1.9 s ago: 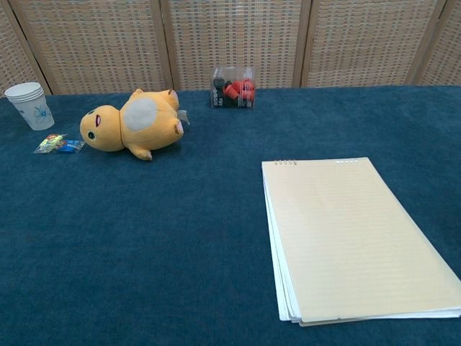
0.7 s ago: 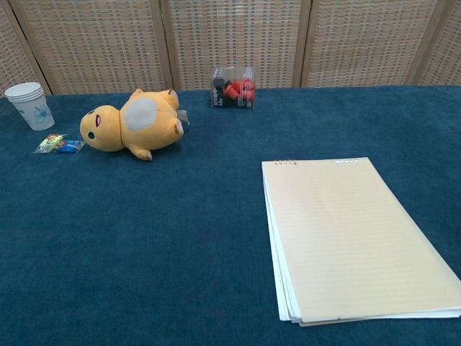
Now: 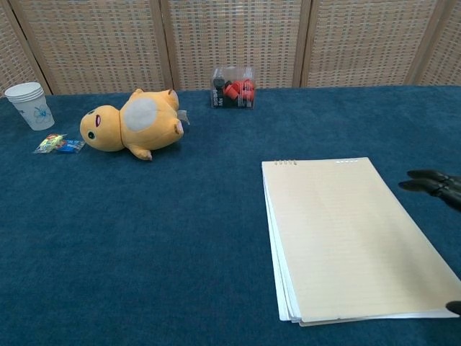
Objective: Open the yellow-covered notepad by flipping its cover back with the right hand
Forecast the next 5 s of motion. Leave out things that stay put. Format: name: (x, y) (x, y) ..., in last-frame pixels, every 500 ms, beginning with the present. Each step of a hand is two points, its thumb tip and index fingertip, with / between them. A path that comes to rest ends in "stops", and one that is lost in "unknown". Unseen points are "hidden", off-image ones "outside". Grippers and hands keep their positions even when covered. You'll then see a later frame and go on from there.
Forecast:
yellow-covered notepad: (352, 241) (352, 241) (352, 241) (352, 241) (345, 234) (338, 221) (333, 216) (327, 212) (324, 207) (320, 201) (315, 195)
right robot hand: (447, 306)/(400, 185) (427, 314)/(382, 201) (414, 321)/(370, 212) (403, 322)/(364, 218) (393, 307)/(362, 209) (388, 281)/(364, 200) (382, 265)/(360, 190) (372, 252)/(354, 174) (361, 241)/(343, 162) (349, 216)/(332, 150) (338, 212)/(321, 138)

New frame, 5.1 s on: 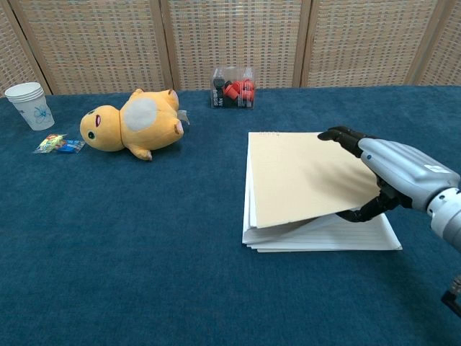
yellow-covered notepad: (314, 194) (308, 188) (310, 177) (310, 169) (312, 172) (329, 195) (357, 223) (377, 241) (397, 256) (406, 264) (400, 242)
right robot hand: (336, 213)/(318, 136) (323, 197)/(306, 143) (326, 166)/(318, 141) (331, 145)/(331, 128) (335, 149)/(336, 136) (366, 174)/(366, 160) (404, 195)/(407, 185) (445, 214)/(446, 202) outside outside (441, 122)/(437, 101)

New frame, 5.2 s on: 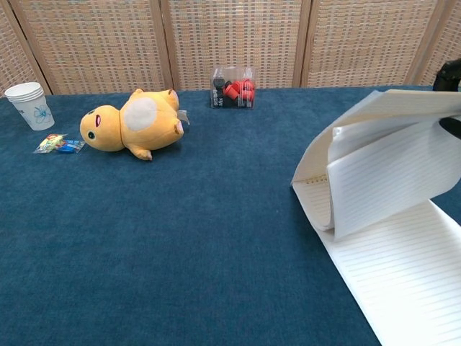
yellow-covered notepad: (396, 227) (385, 195) (373, 186) (361, 184) (352, 184) (345, 183) (336, 178) (329, 177) (327, 185) (326, 189) (332, 193)
right robot hand: (441, 122)/(437, 101) (398, 80)/(391, 58) (366, 63)/(357, 40) (339, 57)/(329, 35) (317, 60)/(306, 39) (299, 64)/(289, 44) (289, 60)/(279, 40) (282, 63)/(272, 43) (273, 86)/(256, 57) (267, 95)/(240, 50) (276, 80)/(246, 19)

